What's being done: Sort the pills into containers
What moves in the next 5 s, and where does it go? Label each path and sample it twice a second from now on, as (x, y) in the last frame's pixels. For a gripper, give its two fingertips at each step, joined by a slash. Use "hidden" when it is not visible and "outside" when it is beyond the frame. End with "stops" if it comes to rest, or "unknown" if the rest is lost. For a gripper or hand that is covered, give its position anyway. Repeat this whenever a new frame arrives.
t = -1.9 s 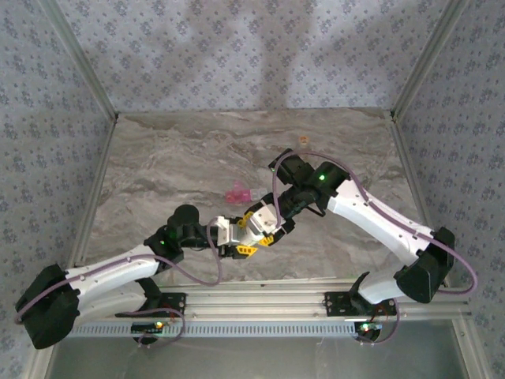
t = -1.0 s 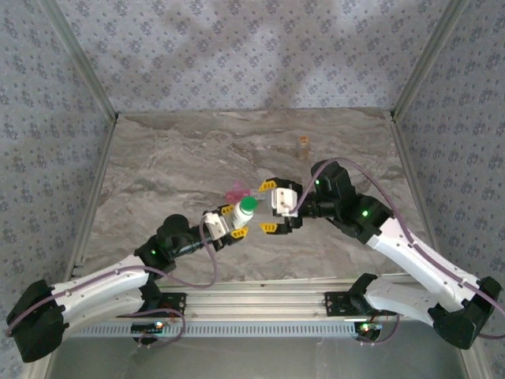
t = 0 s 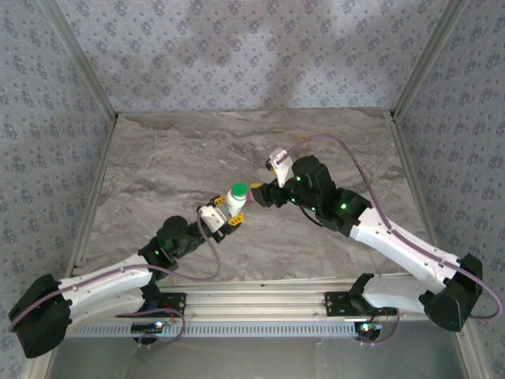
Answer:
white pill bottle with green cap: (235, 199) (238, 199) (239, 205) (239, 207) (232, 201) (224, 197) (223, 195) (226, 192) (229, 191) (231, 192) hidden
robot's left gripper: (232, 200)/(242, 213) (235, 203)/(244, 215) (236, 206)/(245, 218) (236, 208)/(244, 220) (231, 204)/(240, 216) (211, 204)/(223, 213) (214, 210)/(225, 218) (213, 209)/(224, 216) (213, 206)/(224, 214) (209, 207)/(218, 217) (210, 208)/(218, 219)
robot's right gripper: (253, 185)/(271, 172) (245, 178)/(263, 164) (227, 193)/(243, 177) (224, 194)/(241, 175) (236, 181)/(255, 164) (274, 183)/(295, 173) (281, 194)/(301, 187) (286, 194)/(306, 188) stops

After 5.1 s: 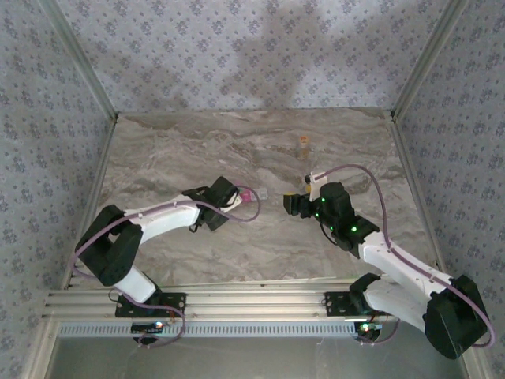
robot's left gripper: (210, 207)/(218, 218) (211, 205)/(218, 216) (211, 202)/(216, 214) (210, 198)/(214, 211) (209, 196)/(212, 208) (208, 193)/(210, 206) (208, 191)/(209, 204) (210, 189)/(210, 203) (211, 189)/(210, 202) stops

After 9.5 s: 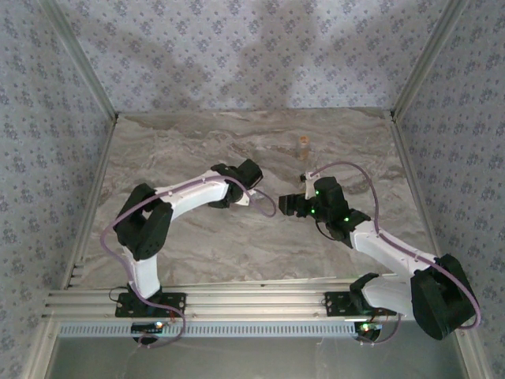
robot's left gripper: (216, 185)/(214, 198) (214, 182)/(210, 195) (211, 182)/(207, 195) (208, 179)/(206, 192) (207, 182)/(205, 195) (209, 184)/(207, 197) (209, 184)/(207, 197) (206, 183)/(204, 197) (206, 182)/(204, 195) (203, 184)/(200, 198) (204, 180)/(199, 192)

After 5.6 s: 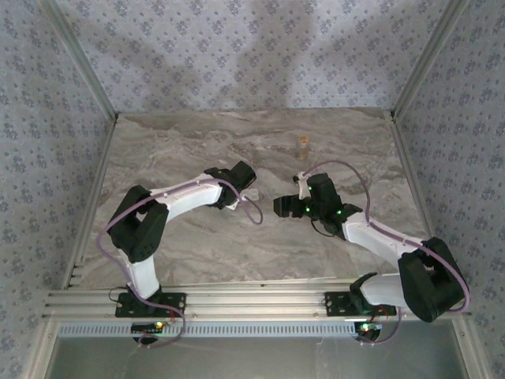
white pill bottle with green cap: hidden hidden hidden hidden hidden (222, 179) (239, 184) (250, 189) (254, 188) (262, 174) (262, 151)
robot's left gripper: (207, 181)/(202, 193) (206, 181)/(200, 193) (204, 180)/(200, 192) (203, 179)/(201, 193) (201, 186)/(203, 199) (208, 180)/(219, 191) (240, 187)/(249, 199) (252, 195)/(260, 208) (252, 197)/(260, 210) (220, 184)/(244, 210) (163, 192)/(196, 197)
robot's right gripper: (275, 203)/(293, 200) (275, 203)/(293, 200) (275, 203)/(293, 200) (274, 204)/(292, 201) (272, 205)/(290, 202) (267, 205)/(284, 200) (256, 185)/(269, 172) (242, 198)/(253, 188) (244, 199)/(252, 191) (255, 176)/(266, 170) (260, 151)/(271, 148)

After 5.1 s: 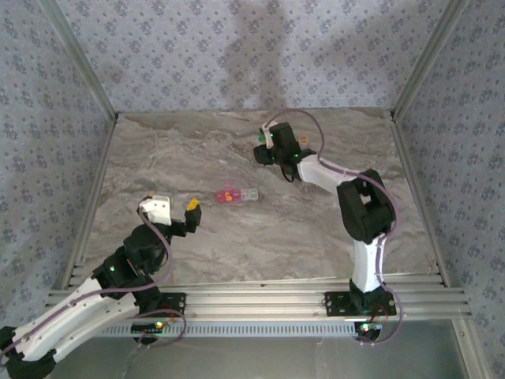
robot's left gripper: (162, 195)/(195, 200) (168, 207)/(198, 212) (165, 204)/(196, 207) (175, 161)/(199, 153) (233, 142)/(245, 136) (248, 148)/(258, 144) (252, 151)/(260, 148) (256, 152)/(259, 149) (254, 147)/(259, 145) (246, 134)/(252, 131) (201, 174)/(209, 172)
robot's right gripper: (259, 150)/(269, 147) (256, 154)/(266, 150) (254, 154)/(269, 149) (260, 137)/(275, 134) (263, 139)/(274, 140) (264, 142)/(273, 144) (265, 144)/(272, 145) (265, 144)/(271, 145) (267, 138)/(274, 140) (276, 127)/(284, 130) (262, 179)/(272, 177)

